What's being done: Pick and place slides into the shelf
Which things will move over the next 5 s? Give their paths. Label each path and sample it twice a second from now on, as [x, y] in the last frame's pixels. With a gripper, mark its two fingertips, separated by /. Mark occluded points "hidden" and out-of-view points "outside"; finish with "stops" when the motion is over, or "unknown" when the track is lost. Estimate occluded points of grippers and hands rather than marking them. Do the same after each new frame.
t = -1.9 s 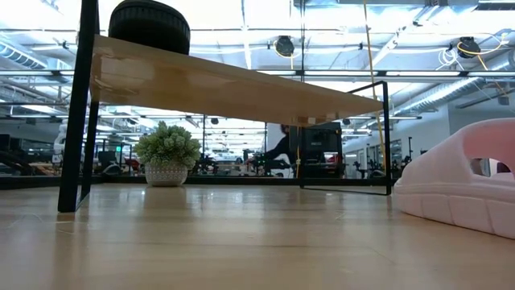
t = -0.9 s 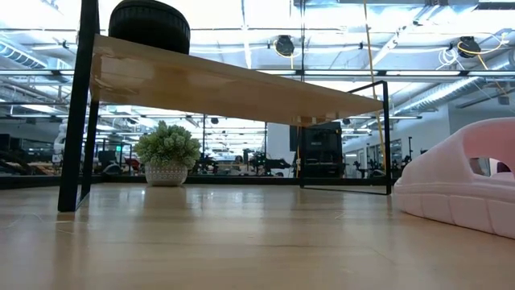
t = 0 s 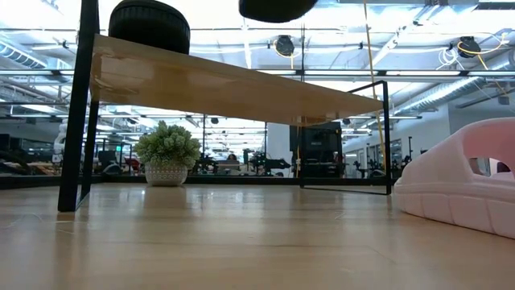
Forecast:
black shoe: [280, 2] [275, 4] [300, 11] [289, 19] [280, 23] [269, 27] [282, 30] [273, 25] [272, 29] [275, 34] [273, 33]
robot's left gripper: outside outside outside outside outside [305, 16]/[303, 9] [315, 32]/[313, 25] [307, 20]/[306, 13] [292, 33]/[292, 26] [297, 48]/[297, 41] [294, 51]/[294, 24]

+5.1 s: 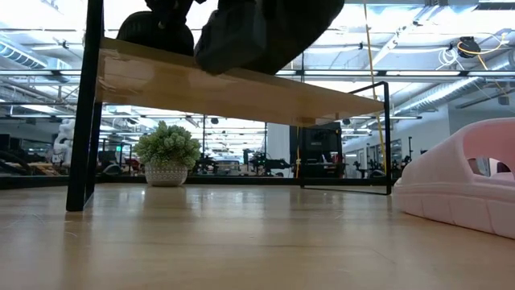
robot's left gripper: [293, 49]/[293, 19] [300, 33]/outside [315, 47]/[311, 13] [319, 42]/[317, 14] [316, 40]/[313, 11] stops
robot's right gripper: outside outside outside outside outside outside outside outside outside/[281, 11] [281, 13]/[271, 25] [269, 29]/[262, 38]

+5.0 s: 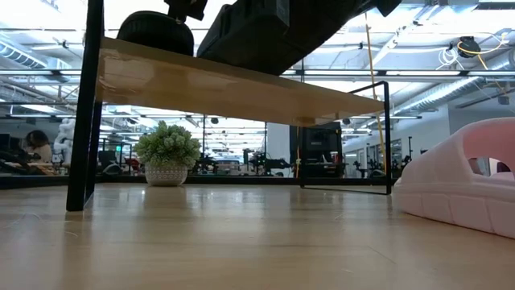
black shoe: [155, 40] [154, 41] [149, 43] [142, 46] stops
black shoe: [278, 32] [278, 34] [279, 42] [278, 50] [260, 32] [233, 41] [222, 52] [226, 55] [225, 57] [222, 58] [218, 58]
wooden shelf with black frame: [228, 97] [227, 97] [221, 98] [214, 99] stops
robot's left gripper: [313, 41]/[311, 11] [313, 41]/[311, 11] [313, 41]/[311, 11] [320, 29]/outside outside outside outside outside outside outside outside
robot's right gripper: [269, 29]/[262, 38] [265, 41]/[259, 48] [258, 57]/[256, 61] [257, 52]/[257, 53] [254, 33]/[254, 33] [242, 54]/[242, 54] [228, 65]/[228, 65] [233, 70]/[233, 70] [228, 79]/[228, 79] stops

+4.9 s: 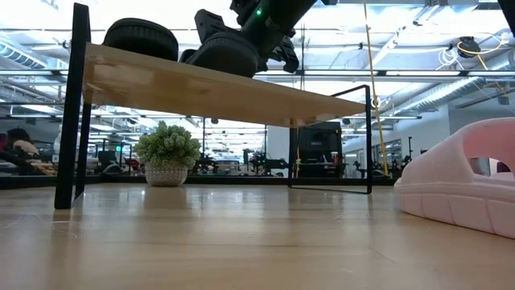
black shoe: [141, 46] [135, 45] [119, 36] [114, 32] [114, 32] [110, 31] [108, 30] [101, 27] [93, 26] stops
black shoe: [220, 57] [212, 60] [203, 56] [200, 54] [208, 50] [214, 54] [203, 53] [188, 48] [182, 44] [183, 45] [194, 51]
wooden shelf with black frame: [213, 99] [208, 98] [195, 95] [189, 93] [189, 93] [186, 93] [184, 93] [179, 91] [173, 90] stops
robot's right gripper: [225, 79]/[225, 79] [218, 86]/[218, 86] [204, 86]/[209, 87] [198, 76]/[206, 80] [203, 55]/[213, 59] [203, 59]/[213, 65] [196, 56]/[207, 63] [191, 52]/[201, 61] [185, 48]/[197, 61] stops

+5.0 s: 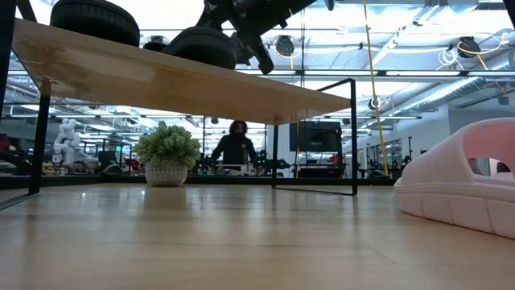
robot's right gripper: [185, 47]/[200, 62] [181, 39]/[196, 56] [181, 39]/[196, 56] [186, 21]/[201, 40] outside outside outside outside outside outside outside

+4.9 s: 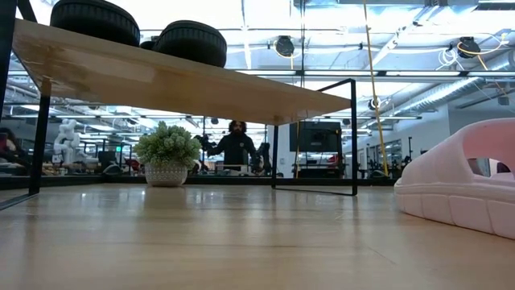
pink slide: [475, 182] [475, 182] [475, 182] [475, 182] [467, 180] [461, 182] hidden hidden hidden hidden [267, 18]
robot's right gripper: outside outside outside outside [513, 141]/[480, 139] [497, 172]/[484, 170] [483, 163]/[482, 163] outside outside outside [254, 8]/[254, 8]

